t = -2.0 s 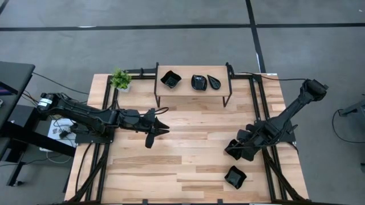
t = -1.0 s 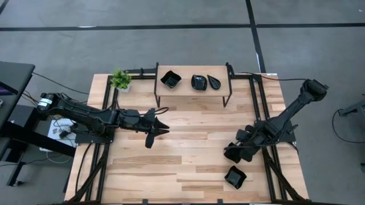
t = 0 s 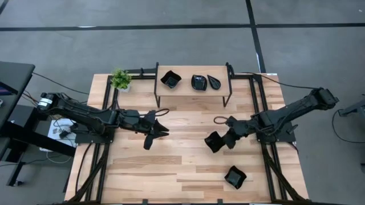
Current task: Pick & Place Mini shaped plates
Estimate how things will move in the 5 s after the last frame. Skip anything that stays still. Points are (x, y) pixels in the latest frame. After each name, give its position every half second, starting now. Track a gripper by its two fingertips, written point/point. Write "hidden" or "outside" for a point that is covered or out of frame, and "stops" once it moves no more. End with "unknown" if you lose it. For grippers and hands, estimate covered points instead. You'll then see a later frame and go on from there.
black square mini dish: (215, 142) (204, 138) (188, 136) (177, 134) stops
robot's left gripper: (169, 131)/(169, 134) (170, 130)/(169, 135) (172, 128)/(171, 136) (171, 132)/(170, 140) (171, 137)/(170, 144) (172, 138)/(170, 145) (172, 138)/(170, 145) (171, 140)/(171, 143) stops
robot's right gripper: (221, 139)/(221, 139) (211, 134)/(211, 134) (189, 131)/(189, 131) (182, 131)/(182, 131) (181, 130)/(181, 130) stops

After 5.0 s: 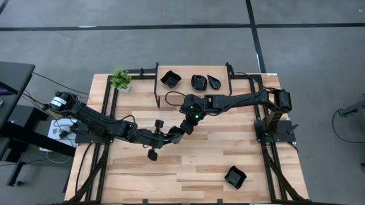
robot's left gripper: (172, 141)/(172, 142) (172, 143)/(172, 144) (172, 140)/(172, 142) (179, 142)/(178, 147) (173, 146)/(172, 150) (174, 148)/(173, 152) (176, 146)/(175, 150) stops
robot's right gripper: (179, 130)/(180, 129) (179, 130)/(180, 129) (181, 131)/(182, 129) (191, 130)/(192, 127) (191, 136)/(192, 133) (193, 144)/(194, 141) (195, 150)/(196, 147) (208, 153)/(209, 150) (217, 151)/(218, 147) stops

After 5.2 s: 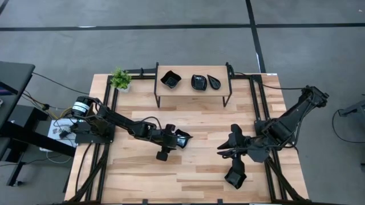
black square mini dish: (181, 139) (181, 139) (181, 139) (181, 139) (181, 139) (181, 139) (181, 137) (181, 132) (177, 118) (169, 88) (168, 78)
robot's left gripper: (178, 143)/(176, 149) (179, 143)/(177, 149) (178, 144)/(176, 149) (178, 145)/(177, 147) (177, 146)/(177, 146) (177, 147)/(177, 147) (179, 143)/(179, 143) (178, 138)/(178, 139) (174, 128)/(174, 128) (167, 93)/(167, 93) (166, 85)/(166, 85)
robot's right gripper: (218, 151)/(218, 147) (218, 151)/(218, 147) (218, 151)/(218, 147) (218, 151)/(218, 147) (218, 151)/(218, 147) (218, 151)/(218, 147) (218, 150)/(218, 146) (216, 147)/(217, 143) (214, 132)/(215, 128) (211, 102)/(213, 100) (197, 98)/(198, 95)

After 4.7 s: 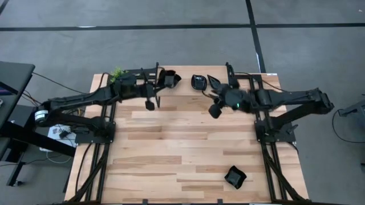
robot's left gripper: (165, 87)/(165, 87) (167, 87)/(167, 87) (166, 84)/(166, 84) (166, 85)/(166, 85) (165, 82)/(165, 85) (164, 76)/(164, 81) (161, 81)/(162, 86) (163, 116)/(163, 120) (170, 142)/(170, 146) (173, 145)/(173, 149) (173, 146)/(173, 150)
robot's right gripper: (210, 95)/(212, 92) (196, 95)/(197, 92) (192, 98)/(192, 95) (191, 95)/(192, 92) (192, 93)/(192, 90) (192, 93)/(192, 90) (191, 97)/(191, 94) (210, 118)/(210, 115) (219, 148)/(219, 145) (224, 168)/(225, 165) (239, 172)/(241, 170)

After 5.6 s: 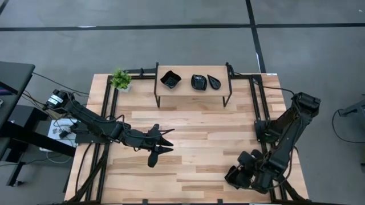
black square mini dish: (236, 177) (236, 177) (236, 177) (236, 177) (234, 178) (228, 176) (212, 166) (196, 153) (188, 135) (186, 116) (185, 100)
robot's left gripper: (173, 146)/(173, 150) (173, 146)/(173, 150) (173, 146)/(173, 150) (173, 146)/(173, 150) (173, 146)/(173, 150) (173, 146)/(173, 150) (173, 146)/(173, 150) (173, 146)/(173, 150) (173, 133)/(173, 138) (159, 101)/(161, 105) (163, 95)/(164, 99)
robot's right gripper: (240, 171)/(241, 168) (235, 173)/(239, 167) (237, 173)/(240, 168) (238, 173)/(240, 169) (238, 173)/(239, 172) (237, 172)/(237, 172) (220, 161)/(220, 161) (201, 145)/(201, 145) (193, 132)/(193, 132) (192, 108)/(192, 108) (190, 95)/(190, 95)

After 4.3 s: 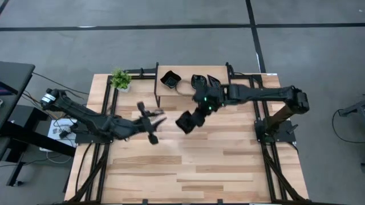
black square mini dish: (186, 122) (185, 107) (179, 93) (172, 82) (170, 77) stops
robot's left gripper: (166, 114)/(167, 118) (157, 92)/(159, 96) (164, 91)/(165, 95) (156, 78)/(159, 84) (151, 80)/(155, 85) (152, 81)/(156, 86) (152, 81)/(156, 87) (152, 91)/(154, 97) (139, 101)/(140, 107) (139, 109)/(139, 114) (141, 115)/(140, 119)
robot's right gripper: (192, 119)/(192, 119) (190, 97)/(190, 97) (188, 88)/(188, 88) (177, 74)/(177, 74) (178, 71)/(178, 71) (177, 71)/(177, 71) (176, 71)/(177, 69) (177, 65)/(177, 63) (196, 76)/(196, 73) (221, 90)/(221, 87) (226, 107)/(226, 103)

